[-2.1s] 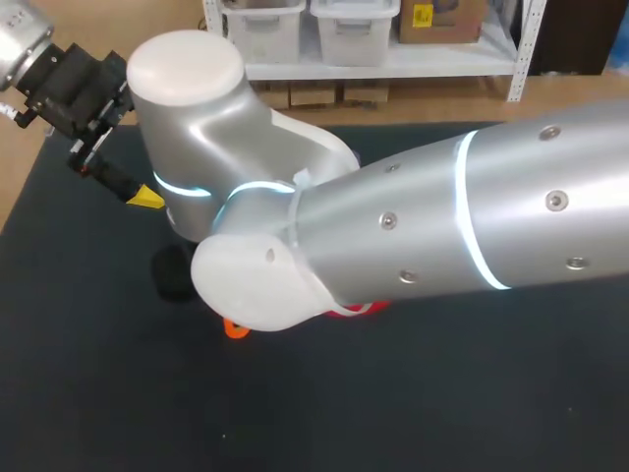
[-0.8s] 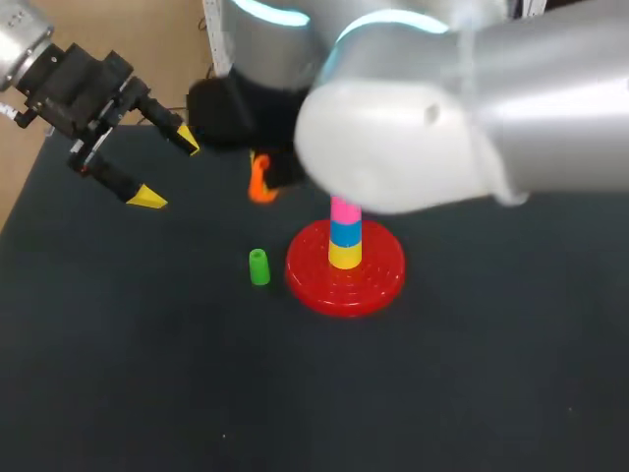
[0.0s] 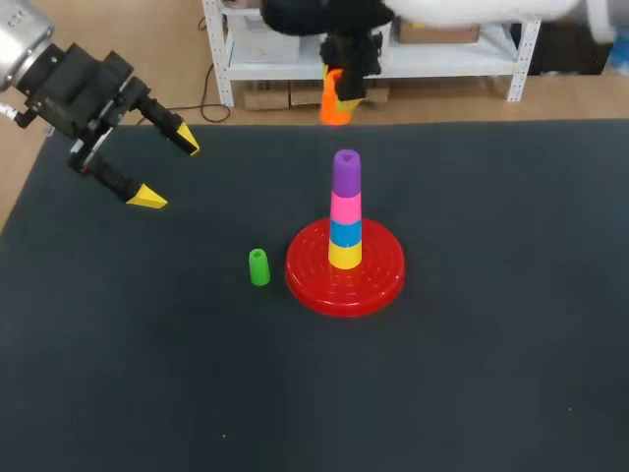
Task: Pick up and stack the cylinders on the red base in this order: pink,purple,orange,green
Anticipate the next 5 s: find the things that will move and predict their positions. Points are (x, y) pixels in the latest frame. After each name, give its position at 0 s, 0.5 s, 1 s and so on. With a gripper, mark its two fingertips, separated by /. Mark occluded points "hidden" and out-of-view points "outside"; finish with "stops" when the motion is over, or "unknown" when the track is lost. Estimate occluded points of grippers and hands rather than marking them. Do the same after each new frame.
orange cylinder: (336, 97) (338, 109) (344, 126) (347, 138) (346, 142) (346, 148) (347, 146) (347, 145) (347, 145) (347, 145) hidden
robot's right gripper: (341, 106)/(334, 87) (343, 120)/(337, 103) (350, 134)/(345, 117) (351, 148)/(346, 130) (350, 150)/(346, 133) (349, 157)/(344, 140) (349, 161)/(342, 133) (351, 156)/(333, 104) (304, 195)/(278, 139) (274, 228)/(258, 178) (265, 253)/(253, 207)

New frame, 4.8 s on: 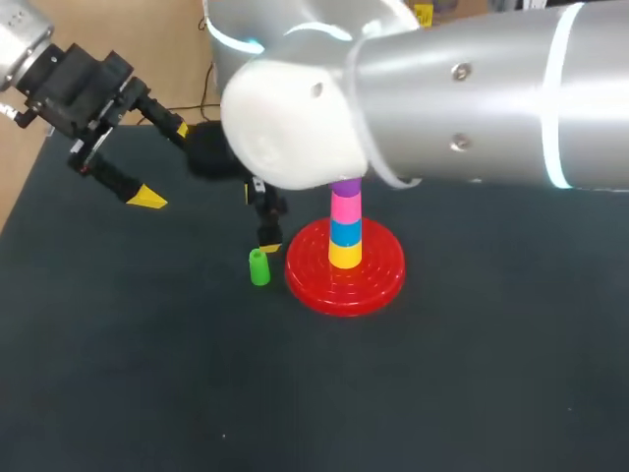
green cylinder: (259, 267) (259, 267) (259, 267) (259, 267) (260, 268) (260, 269) (261, 269) (261, 236) (268, 183) (300, 127) (329, 85)
robot's right gripper: (268, 248)/(255, 200) (259, 268)/(249, 223) (264, 280)/(255, 236) (266, 286)/(258, 242) (266, 285)/(259, 242) (263, 286)/(256, 245) (263, 272)/(261, 260) (257, 249)/(254, 236) (267, 179)/(261, 164) (302, 93)/(295, 76) (334, 87)/(326, 73)

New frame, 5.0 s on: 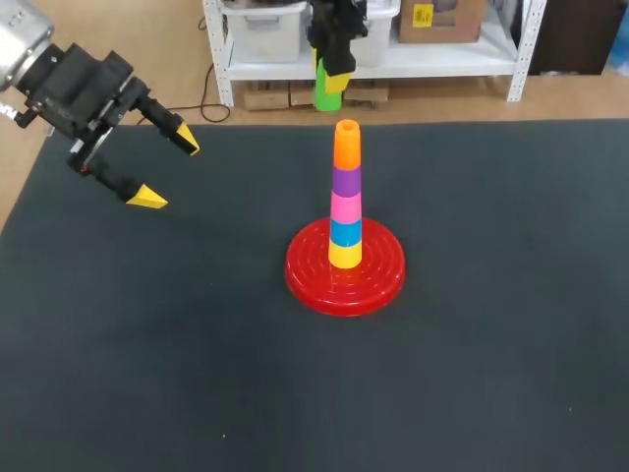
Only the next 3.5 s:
green cylinder: (329, 85) (345, 99) (357, 111) (356, 111) (352, 113) (348, 116) stops
robot's right gripper: (334, 87)/(326, 73) (348, 94)/(341, 80) (364, 116)/(357, 102) (361, 114)/(354, 100) (354, 112)/(347, 98) (351, 118)/(344, 105) (349, 120)/(342, 108) (351, 130)/(336, 99)

